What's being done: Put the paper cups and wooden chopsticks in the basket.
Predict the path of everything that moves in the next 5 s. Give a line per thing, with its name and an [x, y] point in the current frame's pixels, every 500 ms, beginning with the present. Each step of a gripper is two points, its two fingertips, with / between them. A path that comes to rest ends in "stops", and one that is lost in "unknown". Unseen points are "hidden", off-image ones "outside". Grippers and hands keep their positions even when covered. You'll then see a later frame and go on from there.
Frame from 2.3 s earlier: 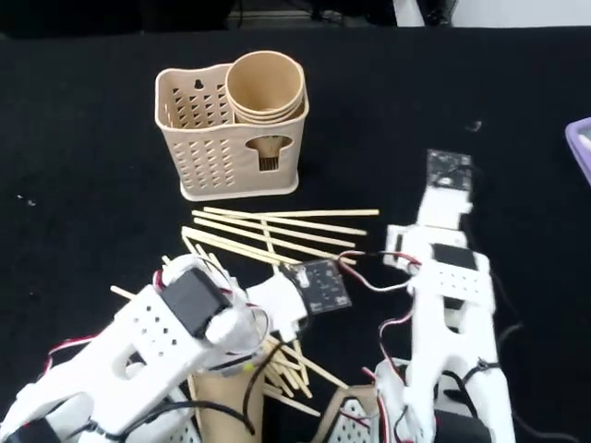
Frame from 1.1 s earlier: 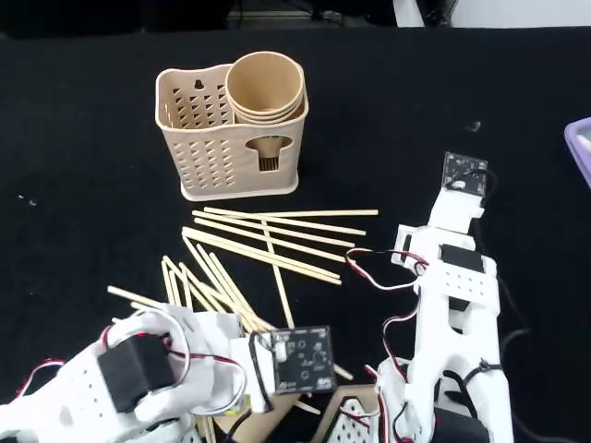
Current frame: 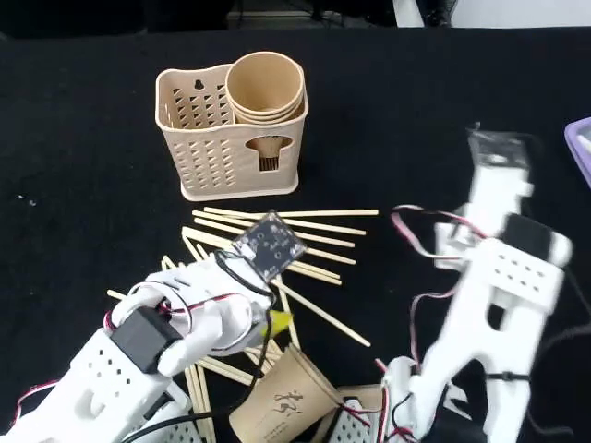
brown paper cup: [284, 398] [276, 415] [274, 417] [273, 417] [273, 417] [273, 417] [272, 418] [270, 420] [284, 344] [309, 217] [315, 132]
left gripper: [249, 328]/[275, 343] [276, 364]/[292, 380] [245, 355]/[260, 371] [151, 301]/[176, 304] [120, 286]/[149, 283] [108, 283]/[138, 277] [93, 283]/[121, 275] [76, 287]/[99, 275] [83, 291]/[106, 280] [106, 297]/[132, 287] [120, 300]/[148, 292]
right gripper: [458, 257]/[475, 261] [475, 273]/[492, 280] [477, 277]/[493, 283] [409, 293]/[430, 284] [362, 334]/[382, 316] [324, 380]/[343, 355] [305, 407]/[322, 384] [297, 421]/[313, 405] [308, 344]/[322, 332] [333, 207]/[344, 196] [339, 120]/[349, 110]

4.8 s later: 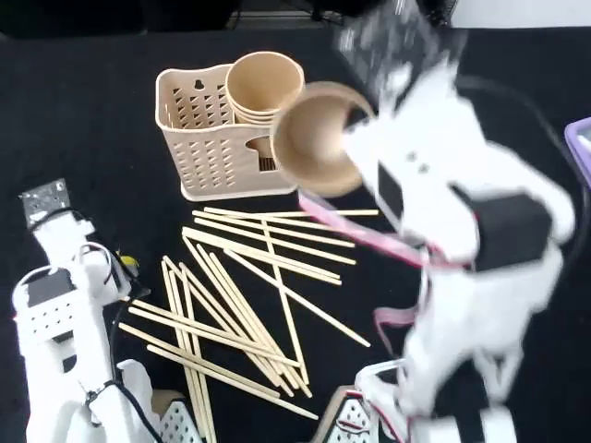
brown paper cup: [323, 140] [302, 121] [281, 101] [264, 85] stops
wooden chopstick: [236, 330] [236, 330] [236, 330] [236, 330] [236, 330] [236, 330] [236, 330] [236, 330] [234, 332] [230, 333] [224, 330]
wooden chopstick: [192, 325] [192, 325] [192, 325] [192, 325] [192, 325] [192, 325] [192, 325] [192, 325] [200, 312] [206, 303] [192, 323]
wooden chopstick: [214, 337] [214, 337] [214, 337] [214, 337] [214, 337] [214, 337] [214, 337] [214, 337] [224, 326] [235, 315] hidden
left gripper: [120, 300]/[148, 292] [121, 301]/[148, 293] [121, 303]/[149, 295] [122, 304]/[150, 296] [122, 304]/[150, 296] [122, 304]/[150, 296] [118, 304]/[145, 296] [113, 304]/[140, 295] [110, 304]/[137, 295] [107, 305]/[133, 295] [105, 305]/[130, 294]
right gripper: [347, 125]/[356, 114] [327, 112]/[337, 104] [306, 100]/[317, 93] [293, 96]/[306, 90] [308, 124]/[331, 113] [323, 152]/[356, 137] [282, 242]/[306, 225] [241, 331]/[256, 313] [236, 335]/[246, 322] [237, 327]/[243, 318] [220, 355]/[229, 338]

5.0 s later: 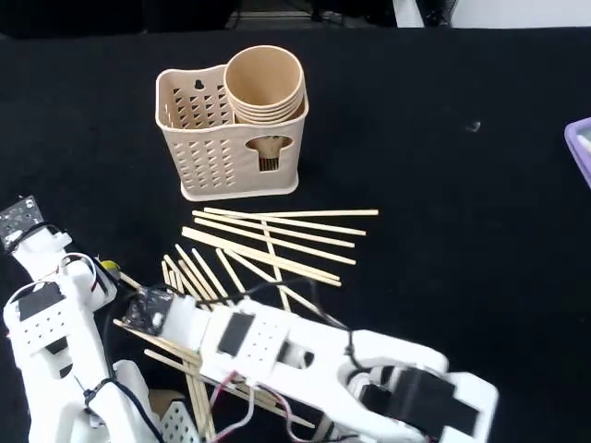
wooden chopstick: [274, 229] [274, 229] [274, 229] [274, 229] [274, 229] [274, 229] [265, 231] [249, 235] stops
wooden chopstick: [275, 241] [275, 241] [275, 241] [275, 241] [275, 241] [275, 241] [268, 243] [257, 246] stops
wooden chopstick: [261, 253] [261, 253] [261, 253] [261, 253] [261, 253] [261, 253] [258, 257] [254, 262] stops
wooden chopstick: [262, 258] [262, 258] [262, 258] [262, 258] [262, 258] [262, 258] [252, 270] [238, 289] [240, 290] [240, 290] [237, 280]
wooden chopstick: [297, 297] [297, 297] [297, 297] [295, 297] [288, 297] hidden hidden [270, 297] [269, 294] [268, 293] [252, 280]
wooden chopstick: [284, 301] [284, 301] [284, 301] [284, 301] [284, 301] [284, 301] [279, 305] [271, 310] stops
wooden chopstick: [192, 323] [199, 365] [205, 361] stops
wooden chopstick: hidden hidden hidden [259, 287] [268, 295] [256, 310] [252, 323] [235, 347] [222, 365] stops
wooden chopstick: [230, 389] [223, 401] stops
right gripper: [220, 355]/[229, 338] [213, 341]/[220, 330] [244, 320]/[252, 310] [275, 303]/[282, 294] [281, 308]/[288, 299] [262, 314]/[274, 295] [254, 314]/[269, 289] [251, 313]/[263, 293] [241, 307]/[255, 285] [233, 298]/[244, 283] [232, 284]/[239, 275]

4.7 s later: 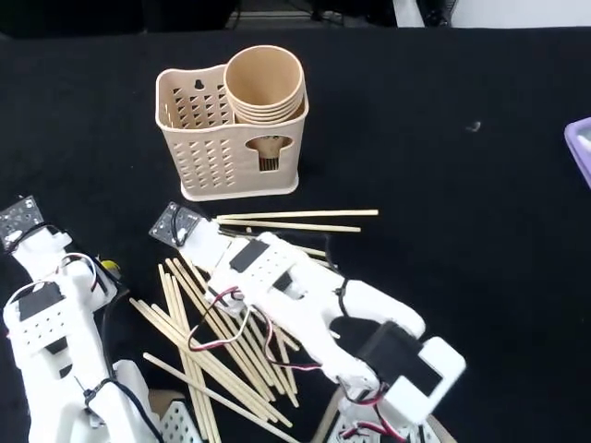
wooden chopstick: [240, 290] [235, 273] [193, 170] [151, 67] [151, 40] [165, 65] [176, 96] [177, 103] stops
wooden chopstick: [268, 293] [242, 271] [198, 170] [155, 68] [154, 42] [170, 63] [183, 90] [184, 95] stops
wooden chopstick: [255, 330] [255, 330] [255, 330] [255, 330] [255, 330] [255, 330] [255, 330] [255, 330] [255, 330] [255, 330] [229, 228]
wooden chopstick: [237, 317] [237, 317] [237, 317] [237, 317] [237, 317] [237, 317] [237, 317] [237, 317] [237, 317] [237, 317] [216, 219]
right gripper: [235, 295]/[242, 284] [231, 277]/[237, 269] [178, 159]/[187, 151] [125, 42]/[136, 33] [132, 25]/[144, 17] [145, 30]/[169, 22] [174, 99]/[206, 88] [226, 252]/[249, 234] [227, 319]/[245, 301] [225, 306]/[233, 299] [206, 208]/[216, 201]

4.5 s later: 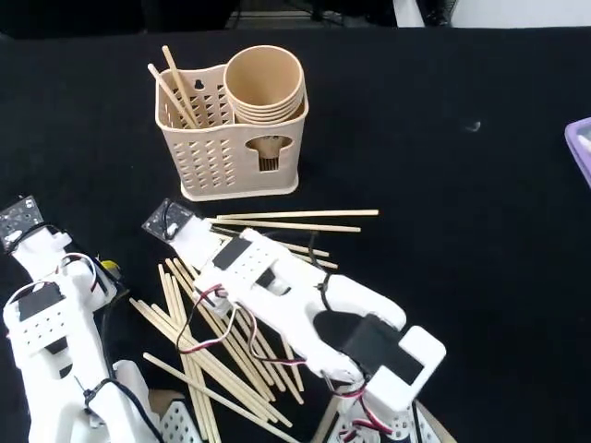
wooden chopstick: [274, 309] [280, 306] [286, 303] [292, 300] [292, 300] [292, 300] [292, 300] [292, 300] [292, 300] hidden hidden
wooden chopstick: [255, 330] [229, 228] [204, 126] [178, 23] [180, 30] [180, 82] [180, 96] stops
wooden chopstick: [237, 317] [216, 219] [195, 121] [175, 23] [177, 30] [175, 86] [175, 101] stops
wooden chopstick: [225, 315] [225, 315] [224, 315] [223, 315] [223, 315] [223, 315] [223, 315] [223, 315] [237, 310] stops
wooden chopstick: [224, 330] [224, 330] [224, 330] [224, 330] [224, 330] [224, 330] [224, 330] [224, 330] [236, 312] [233, 285] [203, 152]
wooden chopstick: [218, 330] [218, 330] [218, 330] [218, 330] [218, 330] [218, 330] [218, 330] [218, 330] [235, 317] [233, 291] [201, 155]
right gripper: [225, 306]/[233, 299] [206, 208]/[216, 201] [187, 110]/[200, 103] [167, 11]/[184, 5] [170, 23]/[184, 17] [195, 111]/[225, 95] [218, 300]/[241, 280] [216, 334]/[233, 318] [227, 310]/[234, 303] [220, 284]/[226, 276] [189, 142]/[201, 138]

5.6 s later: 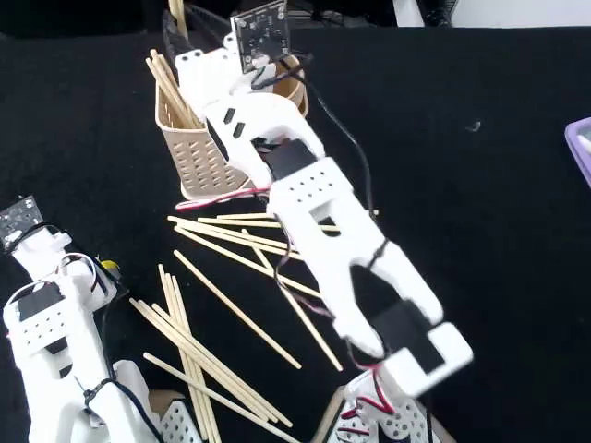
wooden chopstick: [182, 23] [189, 50] [187, 95] stops
wooden chopstick: [177, 23] [184, 50] [183, 96] stops
wooden chopstick: [209, 361] [209, 361] [209, 361] [209, 361] [209, 361] [215, 344] [220, 339] [222, 326] [224, 313] [211, 190] [193, 32]
wooden chopstick: [222, 365] [222, 365] [222, 365] [222, 365] [222, 365] [222, 344] [232, 323] [231, 316] [230, 309] [215, 189] [196, 32]
wooden chopstick: [200, 359] [200, 359] [200, 359] [200, 359] [200, 359] [211, 345] [214, 341] stops
right gripper: [167, 12]/[183, 6] [180, 76]/[197, 69] [177, 207]/[204, 191] [192, 298]/[215, 281] [207, 371]/[223, 354] [217, 348]/[225, 340] [219, 324]/[227, 316] [208, 308]/[215, 300] [197, 292]/[204, 284] [188, 181]/[201, 174] [183, 42]/[202, 36]

